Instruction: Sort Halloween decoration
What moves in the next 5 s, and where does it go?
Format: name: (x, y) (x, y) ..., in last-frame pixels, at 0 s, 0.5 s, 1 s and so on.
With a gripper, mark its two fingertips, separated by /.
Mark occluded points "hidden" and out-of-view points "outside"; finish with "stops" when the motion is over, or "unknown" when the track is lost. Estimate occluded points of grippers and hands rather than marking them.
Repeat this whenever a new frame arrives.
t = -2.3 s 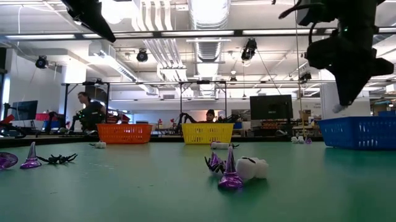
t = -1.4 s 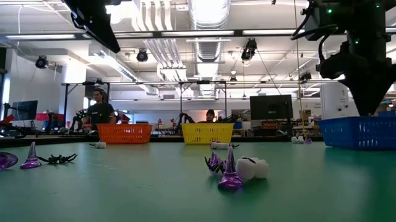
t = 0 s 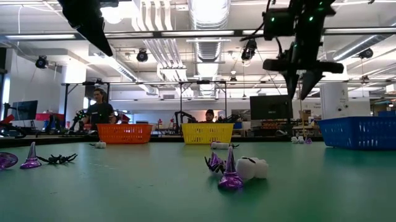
robot's left gripper: (111, 56)/(111, 56) (108, 58)/(107, 58) (105, 59)/(105, 59) (105, 59)/(104, 59) stops
robot's right gripper: (292, 100)/(302, 100) (294, 124)/(302, 124) (297, 136)/(304, 135) (301, 138)/(307, 137) (302, 142)/(304, 141) (304, 144)/(304, 144) (301, 133)/(301, 133) (299, 130)/(299, 130) (302, 130)/(305, 130) (305, 138)/(311, 137) (309, 147)/(314, 146)

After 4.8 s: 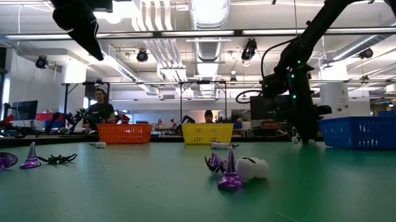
white ghost figure: (308, 141) (308, 139) (308, 127) (316, 107) (328, 99) hidden hidden hidden hidden hidden hidden
robot's right gripper: (308, 144)/(313, 142) (310, 144)/(311, 143) (309, 126)/(309, 126) (319, 102)/(319, 102) (330, 95)/(330, 95) (324, 98)/(324, 98) (328, 113)/(328, 113) (317, 115)/(318, 115) (321, 115)/(329, 113) (328, 126)/(339, 124) (327, 135)/(339, 134)

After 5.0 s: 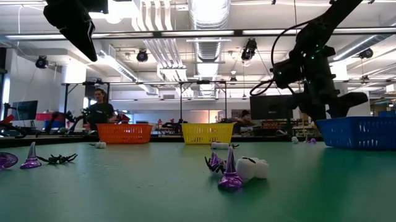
white ghost figure: hidden hidden hidden hidden hidden (311, 112) (334, 102) (351, 106) hidden hidden hidden
robot's left gripper: (96, 61)/(95, 61) (96, 61)/(95, 61) (96, 61)/(95, 61) (96, 61)/(95, 61) (95, 60)/(94, 60) (95, 60)/(94, 59) (89, 60)/(88, 60) (90, 63)/(89, 63) (96, 57)/(94, 56) (101, 55)/(100, 53) (104, 61)/(105, 57)
robot's right gripper: (327, 135)/(339, 134) (332, 140)/(344, 140) (333, 149)/(344, 148) (334, 146)/(335, 146) (326, 137)/(326, 137) (306, 121)/(307, 122) (335, 99)/(335, 99) (358, 109)/(358, 109) (339, 120)/(345, 120) (319, 104)/(330, 106) (284, 73)/(292, 78)

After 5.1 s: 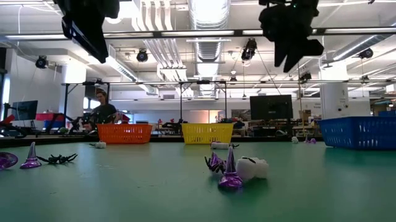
black toy spider: (58, 159) (58, 159) (58, 159) (58, 159) (58, 159) (54, 159) (50, 159) (69, 144) (93, 125) (118, 106) (148, 99)
robot's left gripper: (104, 62)/(106, 58) (92, 74)/(96, 70) (76, 95)/(79, 90) (72, 122)/(67, 120) (69, 137)/(59, 136) (60, 172)/(50, 177) (51, 169)/(50, 170) (62, 135)/(62, 135) (70, 124)/(70, 124) (116, 106)/(116, 106) (150, 95)/(150, 95)
robot's right gripper: (278, 67)/(286, 72) (273, 54)/(278, 57) stops

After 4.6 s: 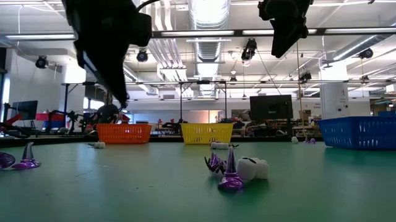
black toy spider: (123, 102) (154, 99) (180, 95) (184, 90) (191, 105) (193, 118) (194, 115) (197, 111) (200, 106) stops
robot's left gripper: (124, 101)/(124, 101) (159, 95)/(159, 95) (180, 91)/(180, 91) (180, 89)/(180, 89) (189, 103)/(189, 103) (191, 115)/(191, 115) (191, 113)/(192, 112) (189, 113)/(192, 112) (198, 104)/(201, 103) (194, 105)/(198, 103) (195, 106)/(201, 103)
robot's right gripper: (274, 55)/(277, 58) (274, 55)/(277, 58) (274, 55)/(277, 58) (273, 55)/(277, 58) (272, 55)/(278, 58) (271, 55)/(279, 58) (273, 57)/(281, 61) (273, 58)/(281, 61) (269, 56)/(277, 60) (270, 55)/(278, 59) (248, 44)/(255, 51)

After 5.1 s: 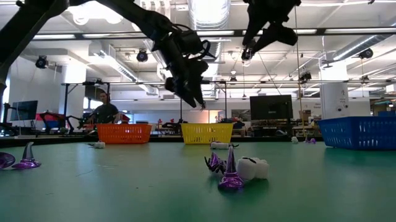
black toy spider: (203, 107) (207, 102) (209, 101) hidden hidden hidden hidden hidden hidden hidden hidden
robot's left gripper: (195, 105)/(201, 102) (200, 102)/(205, 97) (205, 99)/(210, 94) (201, 100)/(206, 96) (195, 103)/(200, 99) (168, 102)/(170, 96) (157, 85)/(157, 78) (124, 73)/(124, 64) (114, 77)/(112, 69) (114, 86)/(111, 78) (114, 86)/(111, 78)
robot's right gripper: (244, 46)/(252, 53) (227, 66)/(233, 72) (214, 84)/(218, 89) (209, 98)/(214, 102) (212, 97)/(218, 100) (267, 84)/(273, 87) (303, 76)/(309, 80) (299, 80)/(304, 85) (241, 84)/(246, 89) (224, 102)/(231, 107) (224, 133)/(229, 133)

